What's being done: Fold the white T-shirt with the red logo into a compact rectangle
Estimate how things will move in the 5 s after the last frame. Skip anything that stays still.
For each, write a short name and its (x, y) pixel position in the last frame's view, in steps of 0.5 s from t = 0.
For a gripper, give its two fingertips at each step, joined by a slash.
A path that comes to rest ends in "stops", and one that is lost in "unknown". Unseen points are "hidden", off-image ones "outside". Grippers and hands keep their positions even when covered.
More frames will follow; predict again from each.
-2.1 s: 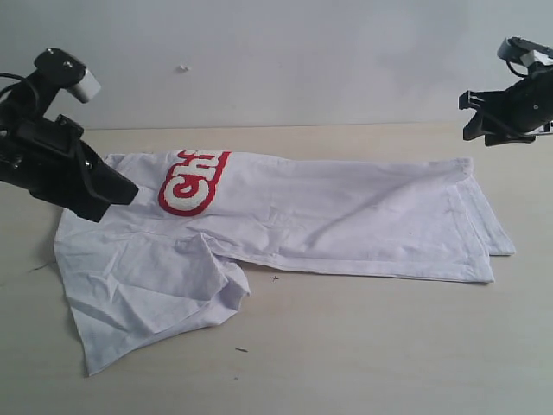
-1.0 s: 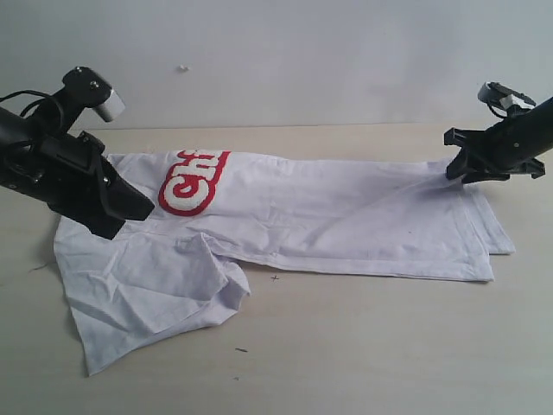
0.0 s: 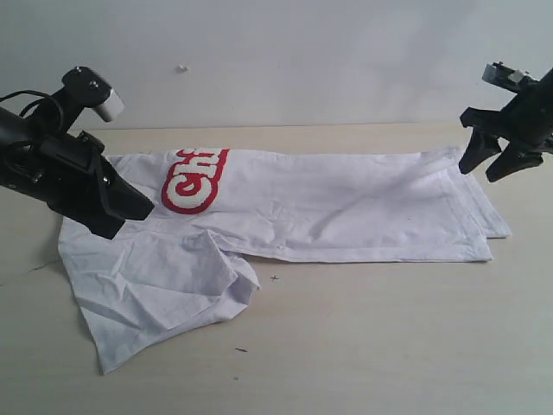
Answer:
white T-shirt with red logo: (259, 227) (259, 227) (264, 225) (286, 222) (291, 224) (297, 227) (293, 238) (264, 275) (259, 278) (247, 266) (207, 270)
robot's left gripper: (151, 213)/(151, 214) (151, 213)/(151, 214) (151, 213)/(151, 214) (151, 214)/(151, 214) (171, 240)/(171, 241) (210, 317)/(210, 318) (153, 366)/(153, 367) (82, 390)/(82, 391) (133, 260)/(133, 260) (105, 257)/(105, 257) (71, 258)/(71, 258)
robot's right gripper: (459, 174)/(487, 183) (462, 244)/(492, 253) (469, 236)/(470, 236) (532, 177)/(534, 177) (533, 169)/outside (484, 138)/(514, 143) (480, 145)/(508, 151) (451, 144)/(475, 152) (450, 209)/(451, 209) (457, 228)/(458, 227) (419, 176)/(433, 177)

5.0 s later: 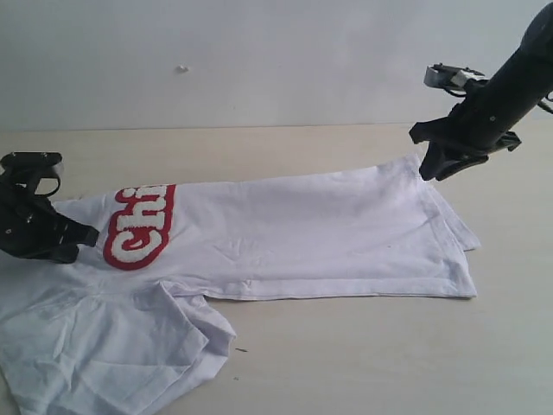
white T-shirt with red logo: (207, 270) (207, 270) (207, 270) (207, 270) (219, 263) (232, 256) (244, 250) stops
robot's left gripper: (71, 258)/(71, 258) (79, 261)/(80, 262) (169, 360)/(169, 361) (147, 406)/outside (150, 413)/outside (125, 351)/(126, 359) (175, 193)/(173, 200) (128, 168)/(133, 211) (65, 281)/(65, 281) (40, 289)/(47, 298) (50, 245)/(89, 253)
robot's right gripper: (419, 176)/(433, 177) (431, 207)/(432, 207) (426, 222)/(427, 222) (424, 222)/(424, 222) (424, 222)/(424, 222) (423, 222)/(423, 222) (415, 219)/(416, 219) (415, 220)/(416, 220) (415, 220)/(416, 220) (413, 221)/(413, 221) (410, 221)/(410, 221)

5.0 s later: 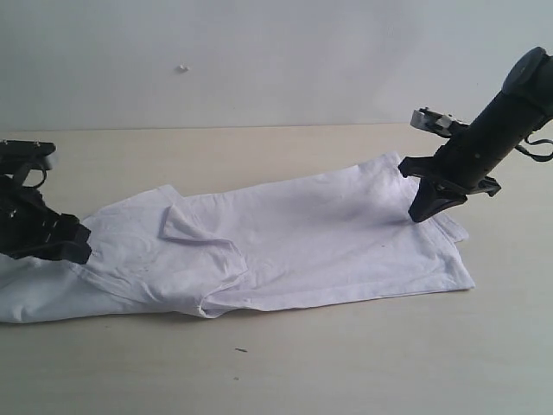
white T-shirt with red logo: (247, 251) (247, 251) (245, 251) (240, 253) (235, 254) (222, 264) (222, 264) (222, 264) (220, 266) (218, 269) (216, 271)
robot's left gripper: (50, 245)/(89, 253) (43, 248)/(82, 255) (33, 241)/(72, 248) (43, 261)/(75, 270) (34, 268)/(39, 270) outside/(17, 293) outside/(26, 297) (10, 309)/(29, 317) (9, 334)/(10, 335) outside/(1, 354) outside/(22, 269)
robot's right gripper: (410, 221)/(410, 221) (410, 221)/(410, 221) (410, 221)/(410, 221) (410, 221)/(410, 221) (410, 221)/(410, 221) (408, 220)/(409, 220) (382, 188)/(383, 188) (347, 210)/(347, 210) (351, 234)/(352, 234) (351, 234)/(351, 234) (353, 210)/(353, 210)

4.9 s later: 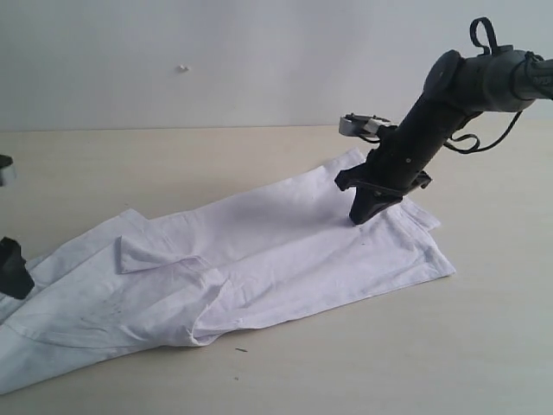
white T-shirt with red logo: (216, 271) (216, 271) (216, 271) (216, 271) (223, 254) (266, 228) (316, 234) (321, 242) (319, 242) (321, 236) (325, 231)
robot's left gripper: outside/(30, 289) outside outside outside (8, 239)/(13, 236) (176, 78)/(181, 75) (343, 115)/(390, 103) (247, 101)/(270, 100) (133, 130)/(155, 129) (95, 135)/(118, 135) (88, 129)/(112, 130)
robot's right gripper: (353, 221)/(353, 221) (354, 210)/(354, 210) (355, 214)/(355, 214) (355, 214)/(355, 214) (357, 143)/(364, 143) (411, 88)/(437, 95) (415, 84)/(442, 92) (414, 189)/(447, 197) (390, 222)/(420, 232) (378, 207)/(380, 208) (433, 150)/(449, 148)

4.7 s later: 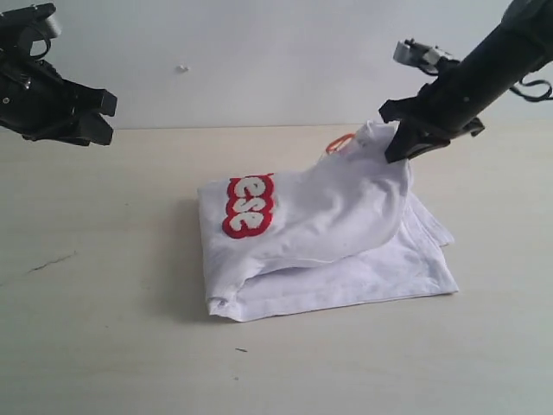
white T-shirt with red logo: (322, 232) (327, 231) (331, 231) (278, 236) (253, 239) stops
robot's left gripper: (90, 136)/(113, 137) (91, 148)/(113, 151) (100, 170)/(100, 170) (90, 132)/(91, 132) (81, 107)/(81, 108) (17, 56)/(18, 56) outside outside outside outside outside
robot's right gripper: (392, 156)/(394, 156) (437, 151)/(459, 149) (378, 243)/(378, 243) (284, 261)/(285, 261) (276, 167)/(276, 167) (325, 63)/(325, 63) outside outside outside outside outside

